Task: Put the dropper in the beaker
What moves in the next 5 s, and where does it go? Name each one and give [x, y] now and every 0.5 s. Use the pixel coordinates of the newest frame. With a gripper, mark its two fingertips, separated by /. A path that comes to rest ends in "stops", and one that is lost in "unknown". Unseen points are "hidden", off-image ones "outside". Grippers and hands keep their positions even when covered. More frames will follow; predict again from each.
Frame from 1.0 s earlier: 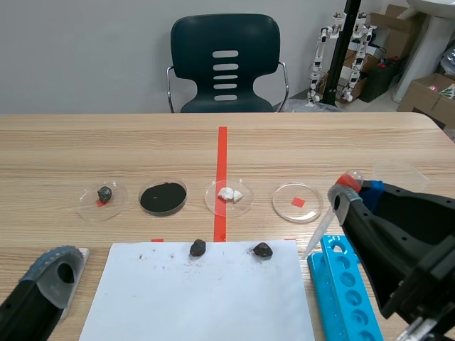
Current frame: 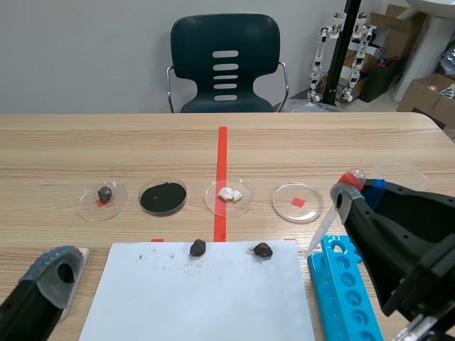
clear plastic dropper with red band: [337, 207] [373, 187] [409, 168] [435, 152] [420, 153] [405, 154] [393, 157] [392, 166] [393, 167] stops
robot's right gripper: [343, 192]/[345, 191] [345, 191]/[346, 190] [383, 156]/[385, 155] outside outside [402, 111]/[404, 111] [396, 143]/[397, 143] [396, 150]/[398, 150] [370, 159]/[422, 149] [373, 163]/[434, 147] [374, 159]/[436, 143]

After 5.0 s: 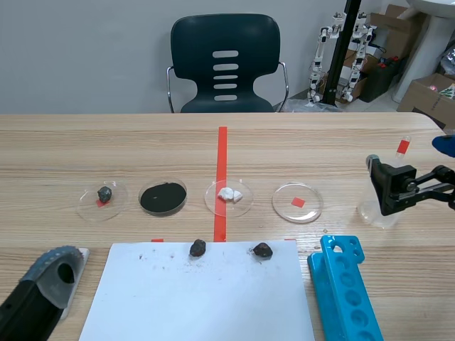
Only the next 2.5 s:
clear plastic dropper with red band: [393, 170] [402, 173] stops

